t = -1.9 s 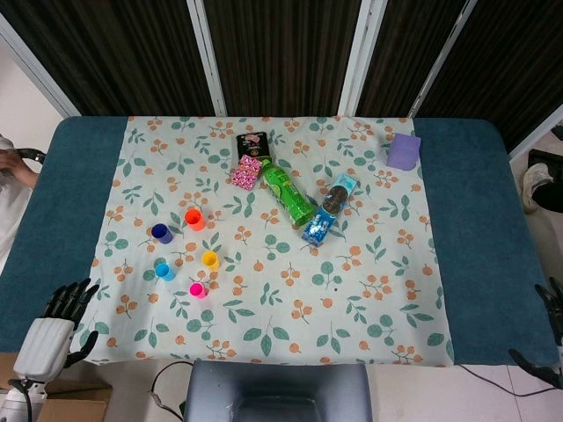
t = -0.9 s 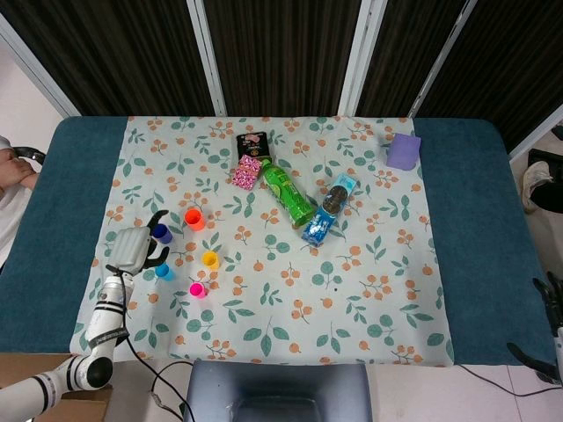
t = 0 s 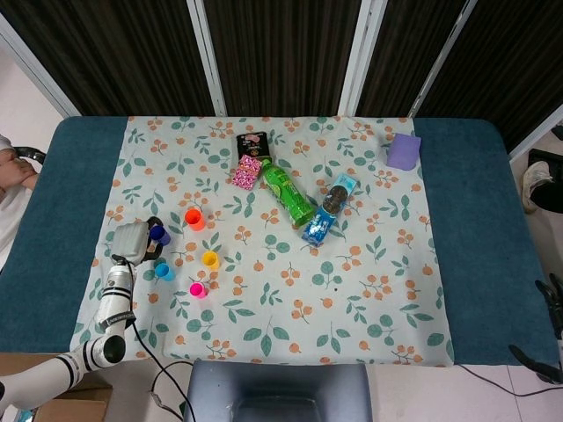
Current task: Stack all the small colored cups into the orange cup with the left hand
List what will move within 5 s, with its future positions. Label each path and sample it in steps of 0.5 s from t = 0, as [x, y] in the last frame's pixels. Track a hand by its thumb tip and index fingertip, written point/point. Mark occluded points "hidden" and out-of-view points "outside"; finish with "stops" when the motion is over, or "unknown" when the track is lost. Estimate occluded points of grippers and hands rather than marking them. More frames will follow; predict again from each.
dark blue cup: [160, 235] [162, 234] [167, 211] [183, 212] [189, 216] stops
yellow cup: [210, 260] [210, 260] [210, 260] [210, 260] [210, 260] [210, 260] [210, 261] [208, 262] [200, 226] [182, 212] [187, 220]
left robot hand: [162, 244]/[163, 225] [165, 242]/[165, 225] [171, 219]/[171, 201] [186, 220]/[186, 203] [195, 230]/[192, 196] [206, 254]/[207, 215] [212, 272]/[217, 242] [211, 269]/[214, 253] [203, 233]/[204, 216] [186, 220]/[186, 203] [192, 228]/[193, 211]
right robot hand: [508, 345]/[536, 280] [510, 345]/[538, 280] [509, 345]/[537, 280] [516, 345]/[547, 280] [515, 345]/[545, 280] [512, 347]/[541, 282] [510, 349]/[537, 283] [511, 348]/[538, 282] [514, 347]/[542, 281] stops

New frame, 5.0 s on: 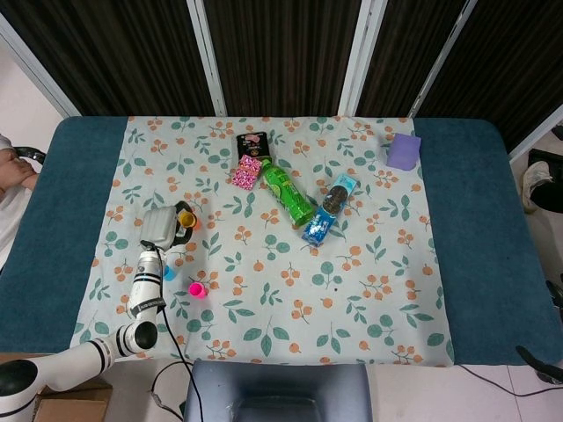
light blue cup: [165, 272] [165, 272] [165, 272] [165, 272] [165, 271] [164, 255] [188, 209] [190, 211] [189, 214] stops
left robot hand: [192, 228]/[193, 211] [192, 246]/[192, 202] [167, 289]/[171, 250] [164, 282]/[166, 258] [167, 279]/[170, 260] [167, 262]/[168, 246] [192, 216]/[191, 200] [196, 219]/[194, 201] [201, 236]/[200, 202] [194, 285]/[197, 240] [195, 312]/[199, 269]
right robot hand: [516, 346]/[546, 280] [512, 347]/[539, 282] [506, 350]/[530, 284] [508, 350]/[532, 284] [508, 349]/[533, 283] [507, 349]/[532, 283] [510, 347]/[536, 282] [514, 347]/[542, 282] [511, 348]/[537, 282] [505, 351]/[529, 284] [502, 352]/[524, 286]

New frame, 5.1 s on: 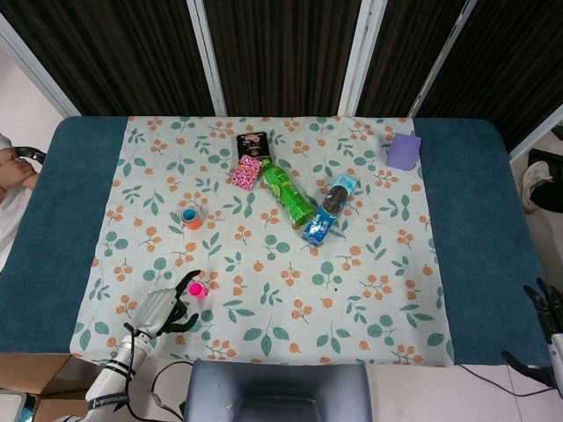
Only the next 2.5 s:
pink cup: [198, 290] [198, 290] [196, 278] [191, 228] [194, 209] [191, 213]
left robot hand: [197, 314]/[201, 272] [200, 302]/[205, 277] [199, 285]/[201, 271] [196, 234]/[196, 219] [201, 215]/[200, 201] [196, 219]/[195, 205]
right robot hand: [501, 352]/[523, 286] [503, 352]/[526, 286] [504, 351]/[529, 285] [506, 350]/[530, 284] [511, 347]/[538, 282] [512, 347]/[539, 281]

